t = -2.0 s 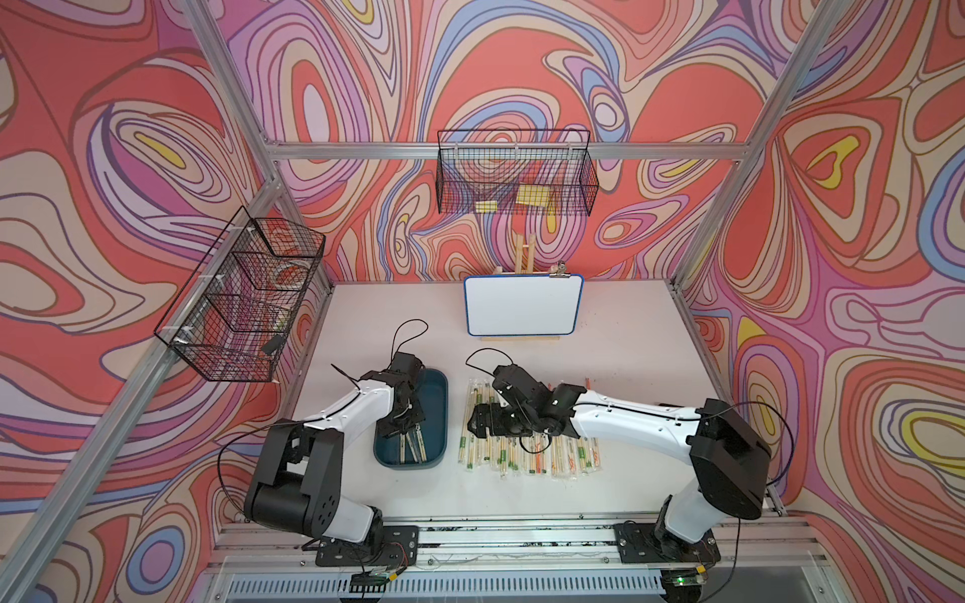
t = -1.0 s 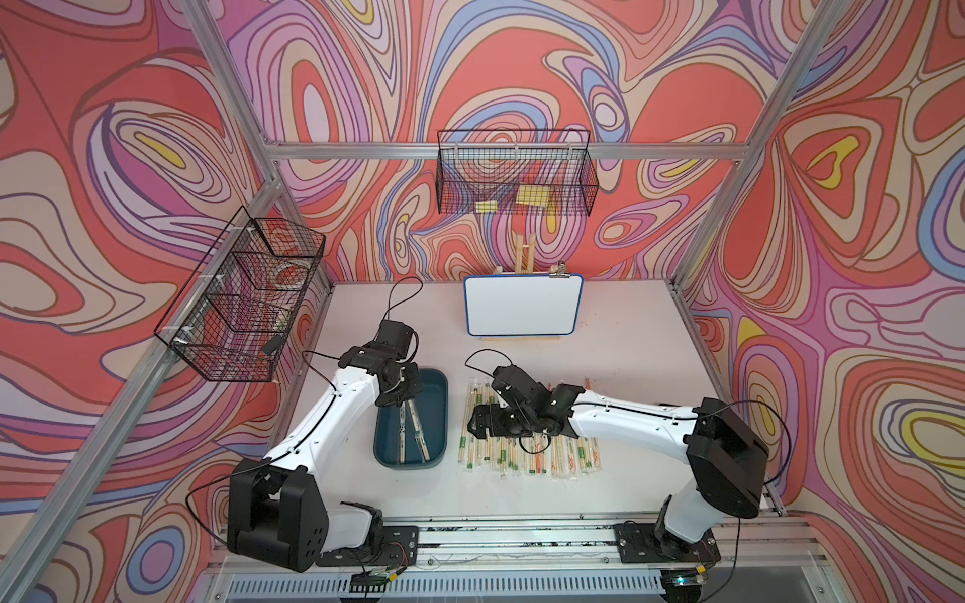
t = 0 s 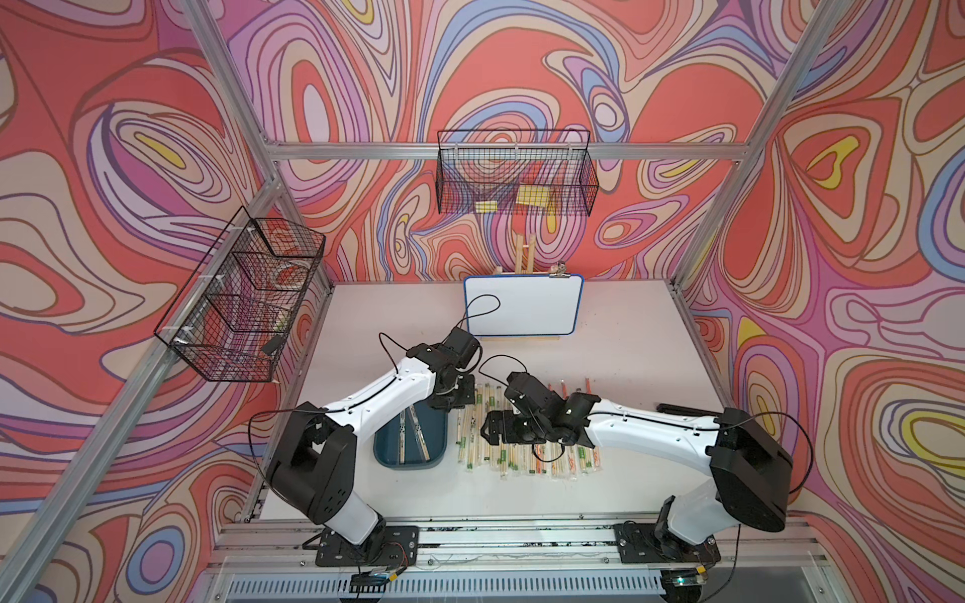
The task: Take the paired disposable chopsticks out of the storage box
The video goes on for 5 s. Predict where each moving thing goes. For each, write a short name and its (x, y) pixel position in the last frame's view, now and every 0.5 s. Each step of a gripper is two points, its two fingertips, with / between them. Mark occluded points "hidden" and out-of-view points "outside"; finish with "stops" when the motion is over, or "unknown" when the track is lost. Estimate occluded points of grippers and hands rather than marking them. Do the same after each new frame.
wrapped disposable chopstick pair: (418, 425) (417, 425) (415, 425) (412, 425) (412, 425) (412, 425) (413, 424) (415, 417) (416, 410) (423, 400) (448, 403)
robot's left gripper: (460, 402)/(462, 402) (457, 414)/(459, 414) (455, 415)/(463, 414) (450, 402)/(464, 401) (404, 415)/(418, 409) (403, 428)/(417, 422) (408, 429)/(420, 425) (412, 426)/(415, 425) (413, 405)/(416, 404) (417, 388)/(420, 387) (453, 394)/(455, 393)

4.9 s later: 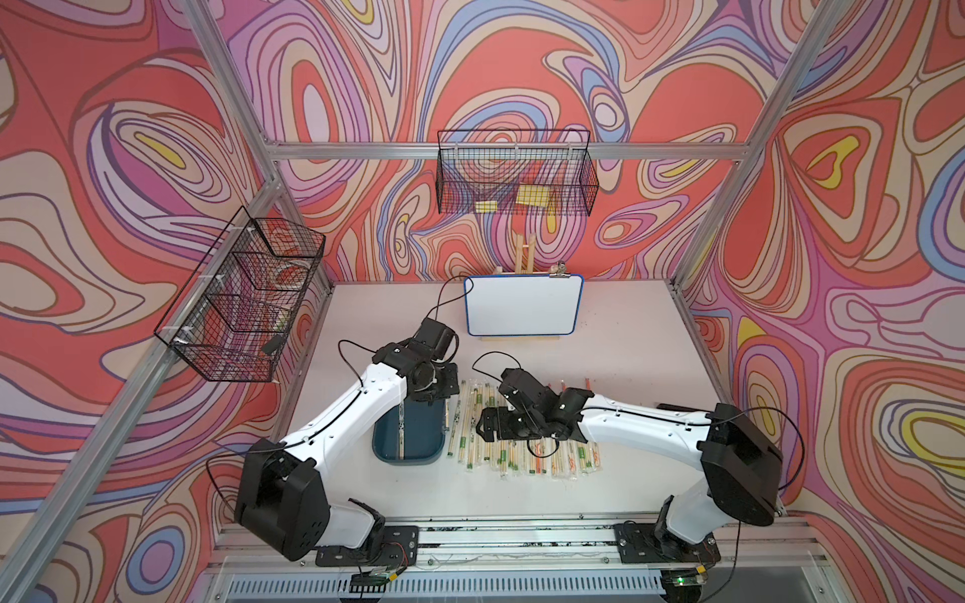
wrapped disposable chopstick pair: (401, 422) (401, 422) (396, 422) (393, 422) (389, 422) (389, 422) (389, 422) (390, 422) (394, 418) (399, 408) (403, 397)
robot's left gripper: (447, 389)/(449, 389) (457, 403)/(459, 403) (447, 414)/(449, 414) (446, 416)/(449, 416) (445, 415)/(457, 414) (403, 398)/(422, 392) (380, 432)/(404, 422) (383, 434)/(404, 423) (394, 427)/(398, 425) (397, 418)/(399, 417) (400, 396)/(403, 395)

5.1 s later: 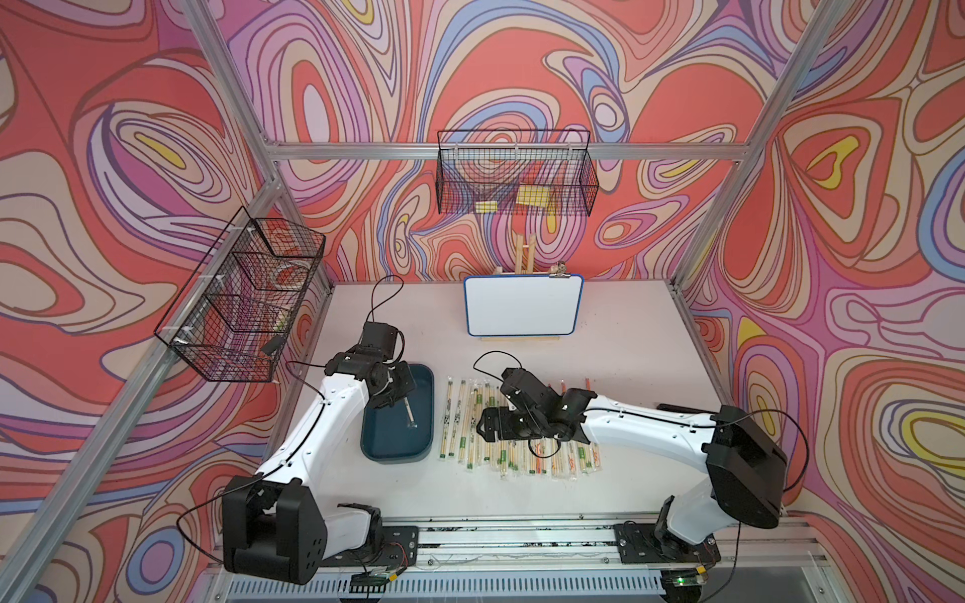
dark teal storage box: (398, 413) (398, 413) (398, 413) (394, 413) (388, 415) (380, 415) (371, 416) (351, 419) stops
wrapped disposable chopstick pair: (404, 395) (440, 401) (443, 410) (439, 413) stops
robot's left gripper: (403, 391)/(405, 390) (440, 393)/(442, 392) (447, 402)/(450, 401) (436, 415)/(438, 415) (432, 416)/(434, 416) (434, 419)/(441, 418) (417, 420)/(444, 415) (397, 412)/(428, 402) (387, 378)/(427, 368) (352, 372)/(393, 364) (355, 379)/(393, 373)
robot's right gripper: (477, 429)/(510, 428) (475, 426)/(508, 425) (478, 427)/(511, 426) (479, 426)/(512, 425) (480, 427)/(513, 426) (480, 427)/(513, 426) (481, 427)/(514, 426) (486, 418)/(521, 417) (557, 332)/(596, 340) (620, 330)/(660, 340) (611, 352)/(648, 357)

